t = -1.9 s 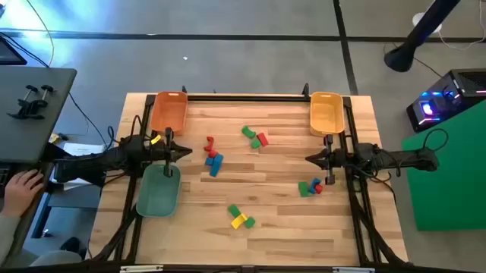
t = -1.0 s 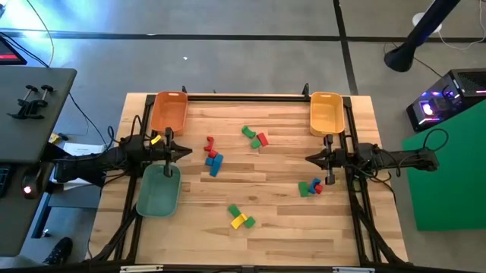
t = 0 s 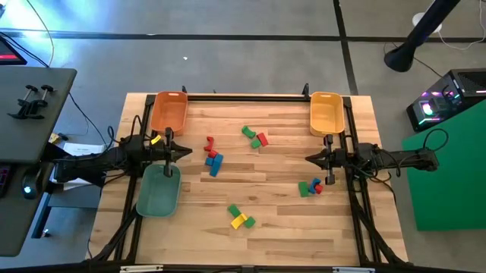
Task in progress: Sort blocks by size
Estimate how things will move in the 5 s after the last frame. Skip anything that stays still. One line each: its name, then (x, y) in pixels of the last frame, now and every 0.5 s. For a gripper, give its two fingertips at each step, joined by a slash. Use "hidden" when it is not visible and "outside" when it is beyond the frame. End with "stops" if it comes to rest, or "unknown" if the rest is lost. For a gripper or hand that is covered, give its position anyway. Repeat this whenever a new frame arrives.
red arch block: (209, 143) (209, 143) (209, 143) (209, 143) (209, 143) (209, 143) (209, 143) hidden hidden hidden (219, 139)
robot's left gripper: (192, 151)/(192, 152) (192, 151)/(192, 151) (192, 149)/(192, 149) (188, 142)/(188, 143) (200, 134)/(200, 134) (214, 140)/(214, 140) (212, 137)/(216, 143) (207, 138)/(212, 145) (204, 137)/(213, 145) (208, 141)/(213, 145) (214, 141)/(215, 141)

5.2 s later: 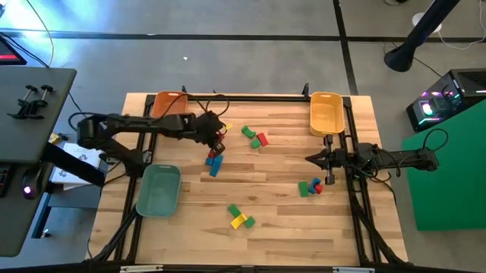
red arch block: (219, 139) (196, 160) (173, 181) hidden hidden hidden (159, 196) stops
robot's left gripper: (221, 140)/(221, 140) (224, 171)/(224, 172) (171, 186)/(171, 186) (159, 193)/(160, 194) (161, 194)/(162, 194) (163, 195)/(164, 195) (158, 194)/(165, 198) (180, 185)/(183, 192) (203, 166)/(204, 176) (214, 171)/(214, 182) (217, 157)/(218, 167)

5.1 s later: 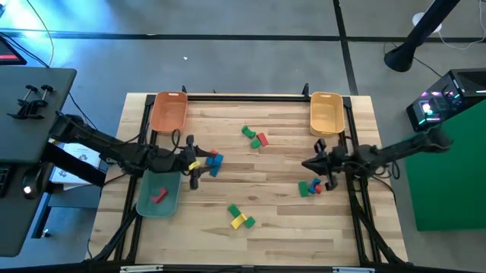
green rectangular block: (304, 189) (304, 189) (304, 189) (304, 189) (310, 159) (316, 127) (320, 115) (321, 119) (320, 120) hidden (320, 120)
robot's left gripper: (217, 156)/(218, 165) (217, 155)/(218, 164) (221, 158)/(222, 168) (223, 160)/(225, 169) stops
robot's right gripper: (301, 164)/(301, 163) (283, 172)/(285, 166) (295, 188)/(305, 181) (296, 189)/(306, 182) (294, 185)/(299, 181) (302, 118)/(307, 115) (315, 114)/(321, 113) (316, 118)/(325, 115) (318, 103)/(329, 99) (269, 118)/(276, 109) (249, 146)/(254, 136)

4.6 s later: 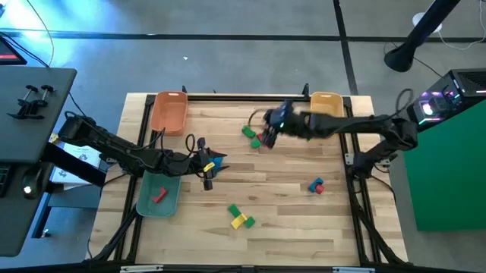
robot's left gripper: (227, 156)/(229, 166) (225, 156)/(227, 165) (212, 148)/(214, 156) (210, 129)/(213, 136) (208, 94)/(212, 101) (195, 72)/(201, 78) (204, 89)/(209, 95) (212, 112)/(217, 119) (217, 136)/(221, 143) (201, 159)/(201, 167) (204, 157)/(205, 167)
robot's right gripper: (261, 127)/(266, 117) (248, 149)/(253, 139) (251, 160)/(254, 150) (253, 137)/(258, 127) (254, 108)/(261, 99) (260, 96)/(268, 88) (256, 113)/(261, 104) (261, 112)/(267, 102) (256, 125)/(260, 115) (253, 136)/(256, 125) (254, 142)/(257, 131)

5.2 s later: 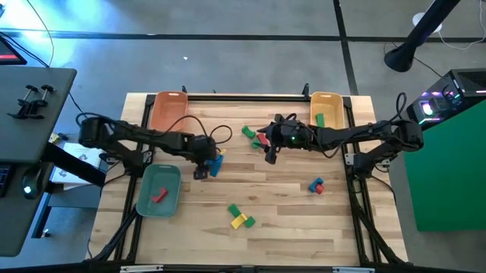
small blue cube: (210, 162) (210, 162) hidden hidden hidden hidden (176, 117) hidden hidden (176, 117) (176, 117)
robot's left gripper: (209, 156)/(209, 168) (210, 161)/(210, 168) (197, 133)/(198, 138) (163, 109)/(167, 112) (169, 115)/(174, 117) (173, 115)/(179, 119) (170, 95)/(180, 100) (210, 118)/(214, 128) (225, 138)/(224, 150) (236, 139)/(236, 150) (237, 144)/(238, 155)
robot's right gripper: (254, 143)/(257, 132) (255, 143)/(258, 132) (255, 144)/(257, 132) (257, 143)/(259, 131) (258, 142)/(260, 130) (259, 142)/(260, 131) (264, 143)/(267, 132) (285, 156)/(287, 146) (290, 160)/(294, 151) (319, 193)/(321, 181) (294, 200)/(296, 189)

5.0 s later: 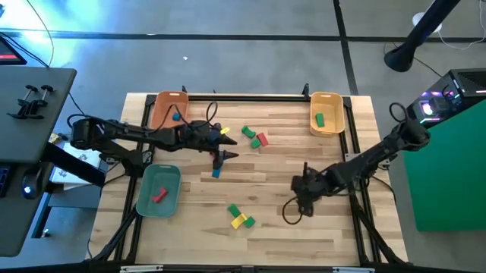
blue arch block: hidden (305, 191) (305, 191) (305, 191) (305, 191) (305, 191) (305, 191) (305, 191) (285, 176) (260, 157) (255, 155)
robot's left gripper: (237, 144)/(238, 155) (232, 140)/(236, 149) (229, 138)/(233, 147) (226, 139)/(232, 148) (212, 144)/(218, 152) (213, 141)/(220, 149) (230, 138)/(236, 148) (232, 142)/(238, 153) (235, 141)/(240, 151) (250, 147)/(252, 159) (255, 148)/(255, 161)
robot's right gripper: (294, 200)/(296, 189) (266, 152)/(270, 142) (255, 151)/(257, 141) (251, 148)/(254, 138) (247, 145)/(250, 134) (273, 153)/(274, 142) (304, 183)/(310, 174) (302, 191)/(308, 184) (285, 182)/(286, 180) (254, 150)/(254, 148) (252, 152)/(252, 150)

